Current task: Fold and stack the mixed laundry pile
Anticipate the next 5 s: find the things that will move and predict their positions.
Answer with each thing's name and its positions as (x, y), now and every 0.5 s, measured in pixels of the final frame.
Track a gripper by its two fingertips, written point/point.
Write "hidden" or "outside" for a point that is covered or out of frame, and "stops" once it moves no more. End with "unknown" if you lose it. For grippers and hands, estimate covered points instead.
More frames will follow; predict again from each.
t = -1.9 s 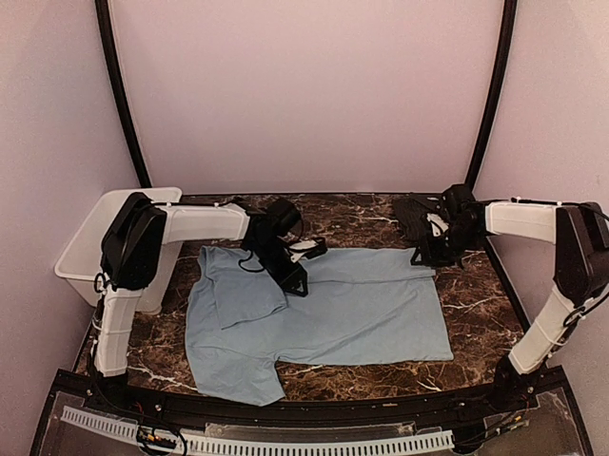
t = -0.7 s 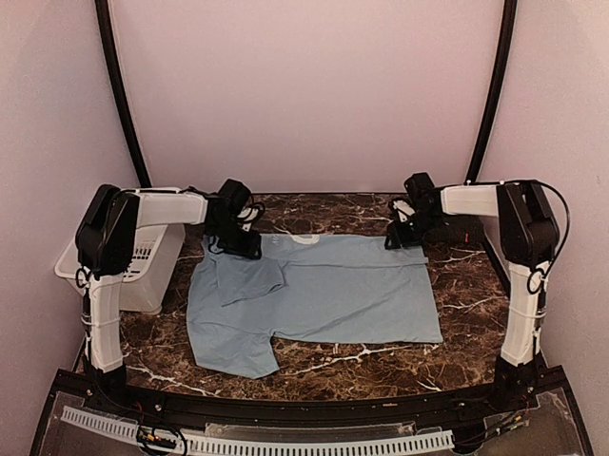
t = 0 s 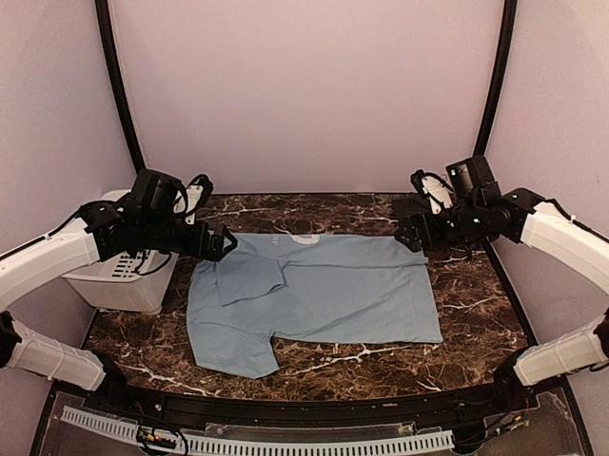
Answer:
left gripper: (221, 259)/(237, 242) (221, 292)/(238, 279) (225, 307)/(241, 296) (227, 307)/(242, 297) (228, 304)/(243, 294) (227, 307)/(241, 297) (211, 324)/(222, 316) (198, 332)/(205, 326) (196, 326)/(202, 320) (193, 320)/(198, 315) (199, 301)/(204, 297)
right gripper: (395, 235)/(414, 252) (410, 294)/(425, 302) (425, 322)/(438, 330) (433, 324)/(445, 335) (430, 329)/(444, 339) (426, 329)/(441, 339) (425, 320)/(436, 330) (427, 313)/(435, 323) (431, 309)/(438, 318) (434, 304)/(441, 314) (433, 289)/(439, 298)

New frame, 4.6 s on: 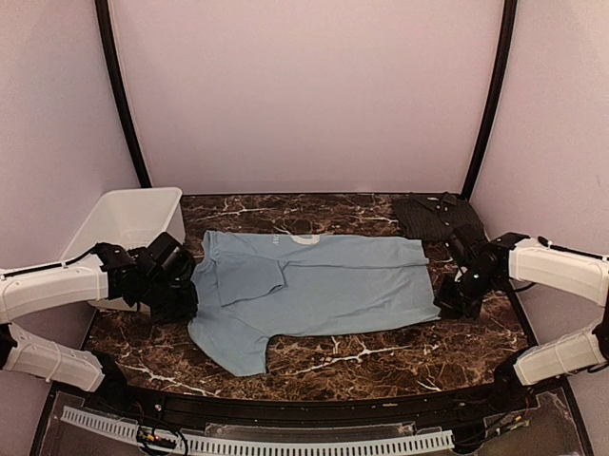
light blue t-shirt: (303, 291) (306, 282) (308, 273) (310, 267) stops
left gripper: (192, 318)/(197, 313) (202, 295)/(206, 290) (211, 271)/(216, 267) (217, 255)/(222, 252) (210, 258)/(216, 254) (198, 269)/(205, 263) (199, 274)/(206, 267) (201, 278)/(207, 270) (203, 282)/(210, 273) stops
right gripper: (435, 303)/(442, 313) (432, 284)/(438, 292) (429, 265)/(435, 272) (425, 253)/(431, 258) (422, 262)/(432, 267) (423, 264)/(440, 271) (425, 243)/(442, 251) (428, 258)/(445, 267) (425, 276)/(440, 284) (427, 278)/(437, 285) (430, 278)/(437, 283)

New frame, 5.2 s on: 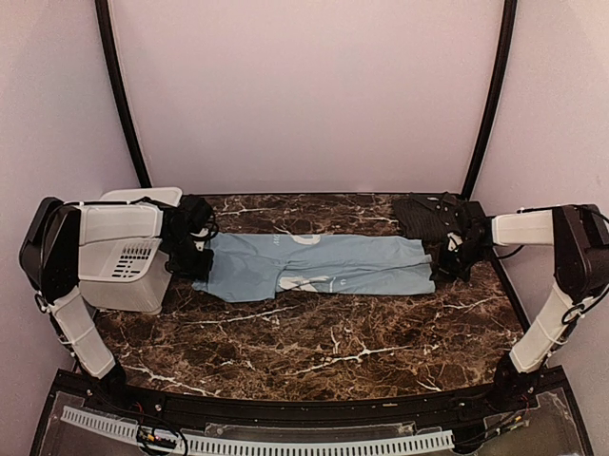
light blue t-shirt: (310, 266) (311, 266) (311, 267) (312, 271) (313, 275) stops
left gripper: (204, 282)/(210, 276) (204, 283)/(210, 278) (202, 274)/(207, 270) (198, 275)/(204, 271) (200, 276)/(206, 272) (206, 276)/(212, 271) (213, 276)/(219, 270) (214, 281)/(222, 276) (215, 289)/(223, 284) (215, 294)/(223, 290) (211, 286)/(218, 281)
right gripper: (430, 278)/(437, 282) (431, 281)/(437, 285) (436, 278)/(442, 283) (441, 285)/(447, 290) (437, 290)/(443, 294) (423, 277)/(432, 281) (410, 264)/(421, 268) (392, 270)/(404, 273) (373, 281)/(385, 285) (357, 292)/(370, 296) (359, 301)/(372, 304)

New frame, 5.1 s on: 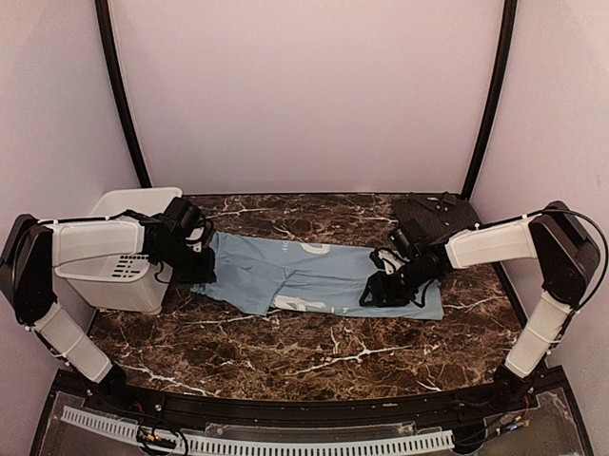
left gripper: (209, 284)/(217, 278) (209, 288)/(217, 282) (209, 292)/(217, 286) (210, 294)/(217, 289) (211, 296)/(218, 291) (211, 299)/(215, 295) (211, 285)/(216, 281) (218, 265)/(224, 261) (224, 274)/(233, 269) (228, 279)/(238, 273) (230, 286)/(240, 280)
right gripper: (360, 303)/(373, 307) (323, 303)/(336, 307) (286, 303)/(298, 307) (261, 309)/(273, 313) (258, 314)/(269, 318) (261, 311)/(268, 315) (262, 295)/(268, 299) (267, 270)/(274, 274) (277, 267)/(284, 271) (283, 271)/(290, 274) (283, 270)/(290, 274)

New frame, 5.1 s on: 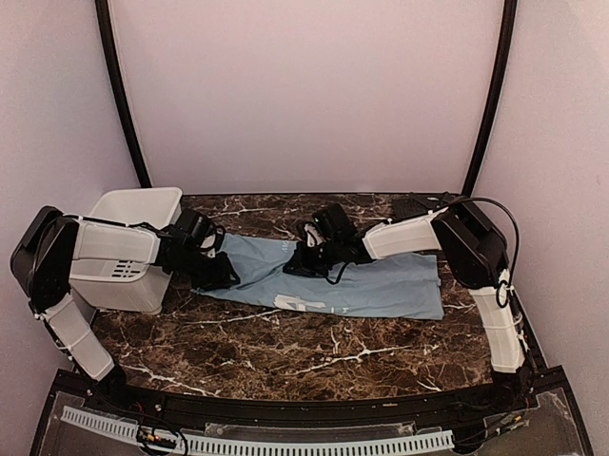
light blue t-shirt: (318, 278) (318, 278) (318, 278) (318, 278) (318, 278) (317, 281) (308, 294) (306, 297) (300, 300) (292, 302) (282, 302)
left gripper: (230, 287)/(240, 281) (232, 277)/(237, 273) (237, 248)/(243, 245) (242, 259)/(249, 255) (248, 271)/(255, 266) (253, 275)/(261, 269) (259, 240)/(266, 235) (254, 241)/(260, 236) (263, 245)/(269, 240) (271, 243)/(276, 238) (263, 236)/(269, 232)
right gripper: (283, 270)/(290, 274) (283, 270)/(290, 274) (283, 268)/(290, 272) (309, 275)/(319, 279) (337, 283)/(348, 286) (353, 295)/(365, 298) (310, 332)/(324, 333) (329, 299)/(342, 302) (325, 313)/(337, 315) (310, 319)/(322, 321) (308, 263)/(319, 266)

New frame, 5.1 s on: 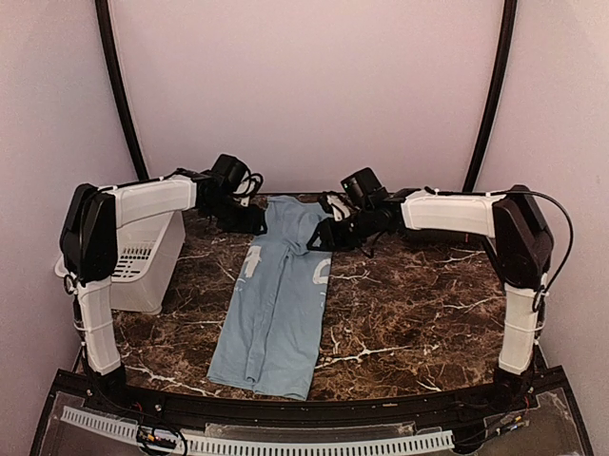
light blue t-shirt: (279, 302) (279, 302) (290, 290) (296, 284) (296, 284) (296, 284) (296, 285) (296, 286) (297, 287) (298, 278) (298, 265)
left gripper: (261, 235)/(267, 230) (251, 264)/(258, 259) (247, 263)/(255, 256) (235, 249)/(247, 236) (229, 272)/(241, 257) (231, 334)/(241, 324) (233, 363)/(242, 355) (236, 364)/(244, 358) (240, 365)/(246, 360) (246, 342)/(251, 337) (253, 309)/(258, 305)
right gripper: (307, 247)/(319, 251) (306, 258)/(317, 261) (315, 238)/(324, 242) (332, 185)/(348, 195) (340, 206)/(359, 217) (337, 301)/(354, 308) (335, 350)/(349, 354) (334, 361)/(345, 364) (334, 371)/(342, 374) (334, 346)/(340, 349) (333, 307)/(340, 311)

